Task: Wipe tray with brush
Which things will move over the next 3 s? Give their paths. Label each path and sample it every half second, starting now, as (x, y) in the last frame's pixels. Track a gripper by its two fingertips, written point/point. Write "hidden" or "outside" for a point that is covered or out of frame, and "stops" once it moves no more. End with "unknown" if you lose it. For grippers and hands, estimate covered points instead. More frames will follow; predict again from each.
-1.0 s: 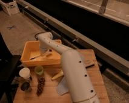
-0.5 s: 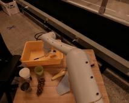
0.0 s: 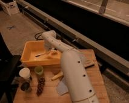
long-handled brush: (47, 52) (43, 54) (42, 55) (45, 53) (42, 53) (42, 54) (45, 55)
robot's right gripper: (47, 55)/(47, 54) (41, 55)/(40, 55) (41, 57)/(41, 57) (46, 55)/(46, 55) (42, 54)/(41, 54) (41, 57)/(41, 56) (46, 56)/(45, 56)

